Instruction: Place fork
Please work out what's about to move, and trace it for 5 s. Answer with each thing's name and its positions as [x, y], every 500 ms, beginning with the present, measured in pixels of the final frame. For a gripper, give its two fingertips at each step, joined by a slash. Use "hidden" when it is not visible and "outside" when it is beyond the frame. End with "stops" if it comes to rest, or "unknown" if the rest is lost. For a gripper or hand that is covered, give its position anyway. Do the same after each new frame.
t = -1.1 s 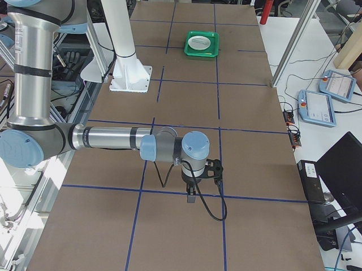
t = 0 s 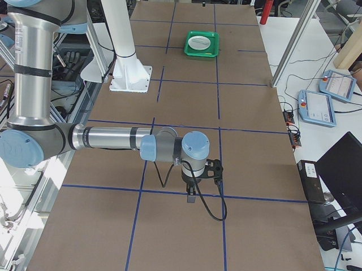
pale green plastic fork: [199, 42] [199, 42] [199, 42] [199, 42] [199, 42] [199, 42] [199, 42] [199, 41] [202, 34] stops
right gripper: [204, 6]/[204, 5] [204, 18]/[204, 16] [203, 28]/[203, 26] [201, 38]/[201, 35] [200, 44]/[200, 41] [200, 44]/[200, 42] [200, 44]/[200, 42] [200, 42]/[200, 41] [203, 35]/[203, 34] [204, 34]/[204, 33] [205, 32]/[205, 31]

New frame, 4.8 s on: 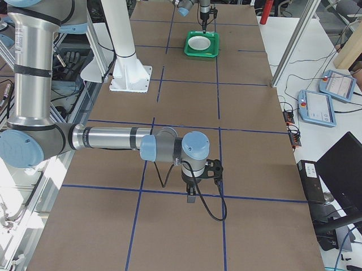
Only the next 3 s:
right gripper: [204, 34]/[204, 33] [207, 28]/[207, 26] [209, 23]/[209, 20] outside outside outside outside

